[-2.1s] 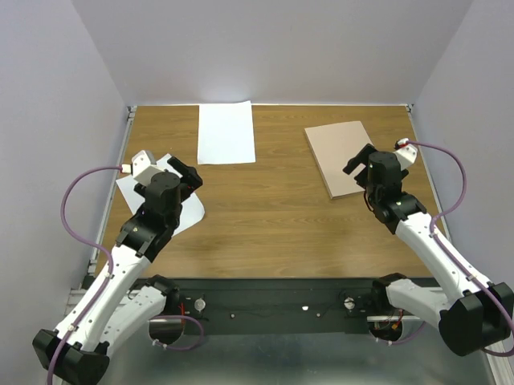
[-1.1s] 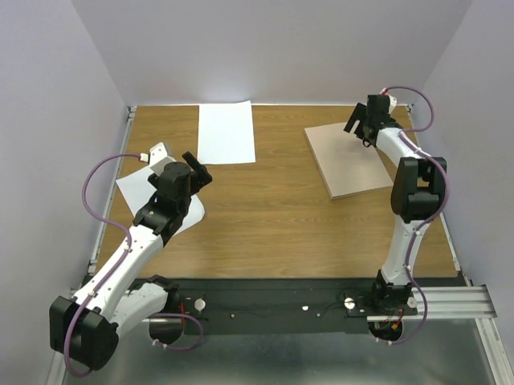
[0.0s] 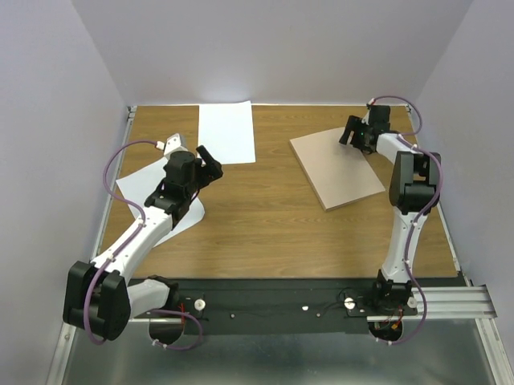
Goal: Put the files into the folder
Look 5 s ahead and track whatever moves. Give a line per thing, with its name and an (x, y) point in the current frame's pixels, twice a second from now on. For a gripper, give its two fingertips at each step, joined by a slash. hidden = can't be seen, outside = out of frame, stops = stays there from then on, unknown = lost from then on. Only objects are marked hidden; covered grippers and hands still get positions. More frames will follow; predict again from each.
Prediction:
tan folder: (337, 167) (312, 184) (304, 189) (303, 189) (302, 193) (299, 205) stops
robot's left gripper: (197, 174)/(218, 163) (203, 182)/(223, 172) (235, 190)/(256, 185) (261, 188)/(280, 184) (267, 192)/(285, 190) (261, 204)/(282, 202) (264, 93)/(294, 98) (311, 153)/(323, 180) (308, 227)/(301, 252) (301, 235)/(294, 258) (303, 229)/(298, 250)
robot's right gripper: (339, 142)/(356, 148) (318, 166)/(338, 170) (314, 173)/(333, 177) (314, 174)/(333, 179) (313, 177)/(332, 182) (311, 188)/(334, 193) (345, 163)/(368, 177) (374, 183)/(396, 202) (380, 189)/(403, 208) (386, 188)/(409, 209) (389, 188)/(412, 209)

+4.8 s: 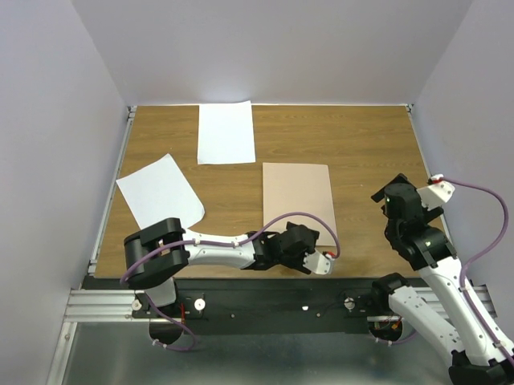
tan folder: (299, 205) (299, 205) (299, 204) (299, 201) (301, 197) (304, 192) (308, 188) (312, 184) (317, 177) (307, 181) (291, 192)
robot's left gripper: (302, 230)/(297, 251) (300, 229)/(296, 250) (298, 229)/(295, 245) (296, 237)/(296, 238) (301, 229)/(301, 229) (309, 219)/(309, 219) (309, 219)/(309, 219) (314, 195)/(325, 218) (304, 81)/(337, 90) (218, 185)/(244, 175) (191, 217)/(212, 200)
robot's right gripper: (387, 188)/(410, 209) (389, 188)/(412, 209) (388, 189)/(411, 210) (389, 189)/(411, 210) (371, 190)/(393, 209) (340, 195)/(357, 213) (333, 197)/(339, 204) (340, 191)/(340, 191) (343, 164)/(343, 164) (305, 179)/(305, 179) (259, 239)/(265, 221)

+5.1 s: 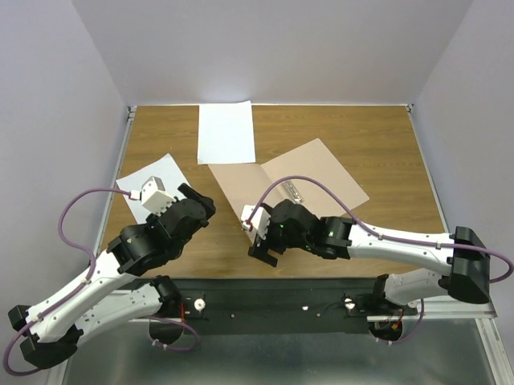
white paper sheet: (226, 133) (226, 133) (226, 133) (226, 133) (226, 133) (226, 134) (227, 134) (228, 136) (237, 144) (250, 156) (255, 164)
robot's left gripper: (189, 218)/(210, 200) (190, 215)/(211, 198) (186, 192)/(206, 176) (183, 140)/(204, 131) (190, 154)/(210, 148) (192, 157)/(207, 153) (200, 161)/(208, 158) (204, 161)/(204, 161) (212, 162)/(212, 162) (220, 162)/(220, 162) (227, 167)/(227, 167)
robot's right gripper: (254, 253)/(261, 225) (239, 233)/(254, 207) (263, 187)/(285, 179) (268, 181)/(290, 176) (272, 178)/(294, 173) (273, 177)/(295, 173) (273, 177)/(295, 173) (275, 176)/(296, 172) (269, 175)/(290, 177) (267, 169)/(285, 180) (269, 185)/(282, 200)

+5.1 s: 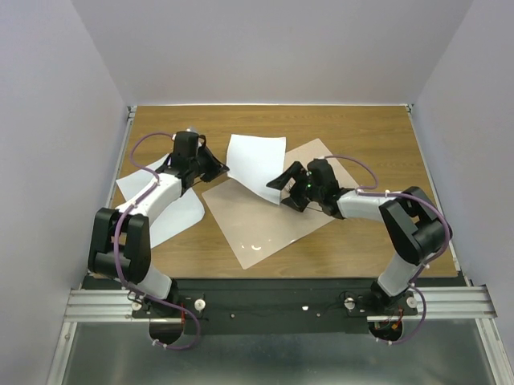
white paper sheet: (256, 166) (256, 167) (254, 164) (250, 160) (250, 161) (250, 162) (265, 170) (281, 177) (292, 183) (286, 189) (281, 190)
robot's left gripper: (227, 167)/(227, 167) (229, 168)/(229, 168) (226, 160)/(226, 160) (236, 158)/(236, 158) (240, 157)/(240, 157) (236, 153)/(246, 146) (219, 160)/(238, 148) (220, 204)/(239, 194) (225, 210)/(244, 201) (233, 208)/(251, 200) (242, 210)/(258, 200)
robot's right gripper: (268, 185)/(281, 200) (264, 188)/(277, 204) (263, 180)/(283, 180) (242, 186)/(261, 168) (239, 178)/(253, 164) (248, 161)/(248, 161) (293, 157)/(293, 157) (308, 188)/(308, 188) (315, 189)/(315, 189) (307, 189)/(307, 189) (302, 191)/(302, 191)

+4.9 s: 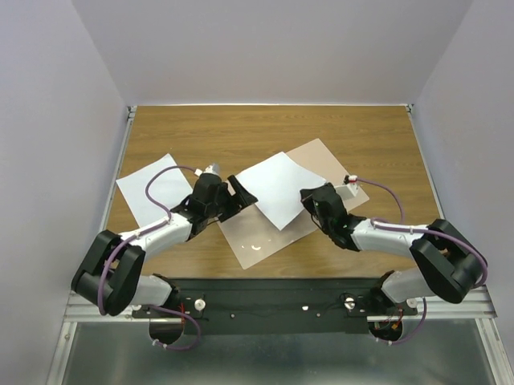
white paper sheet: (281, 189) (280, 191) (278, 199) (281, 196) (276, 214) (265, 182) (286, 144) (291, 143) (289, 144) (288, 147) (290, 162)
robot's left gripper: (240, 209)/(256, 199) (252, 217)/(267, 206) (265, 210)/(266, 209) (266, 196)/(266, 196) (252, 216)/(252, 216) (256, 195)/(256, 195) (265, 158)/(265, 158) (263, 165)/(263, 165) (262, 173)/(262, 173) (255, 161)/(255, 161) (223, 165)/(247, 169)
robot's right gripper: (302, 190)/(302, 190) (300, 187)/(300, 187) (295, 194)/(295, 194) (299, 194)/(310, 208) (301, 205)/(322, 213) (289, 179)/(314, 178) (303, 151)/(324, 139) (306, 150)/(323, 132) (300, 156)/(307, 134) (304, 144)/(304, 144) (302, 158)/(302, 158)

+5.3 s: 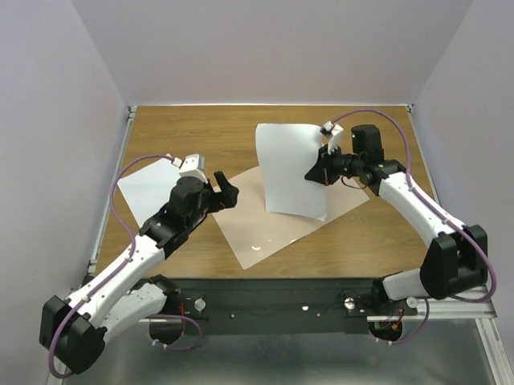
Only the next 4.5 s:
white paper sheet: (292, 169) (305, 177) (299, 180) (290, 183) (283, 191) (269, 197) (259, 204) (256, 211) (254, 215) (253, 218)
robot's left gripper: (213, 193)/(237, 189) (217, 217)/(239, 211) (219, 220)/(240, 214) (222, 224)/(242, 217) stops
robot's right gripper: (306, 177)/(306, 177) (317, 179)/(317, 179) (309, 185)/(309, 185) (303, 185)/(303, 185) (296, 191)/(296, 191) (281, 193)/(281, 193) (270, 199)/(270, 199) (266, 207)/(266, 207) (265, 208)/(265, 208) (260, 213)/(260, 213)

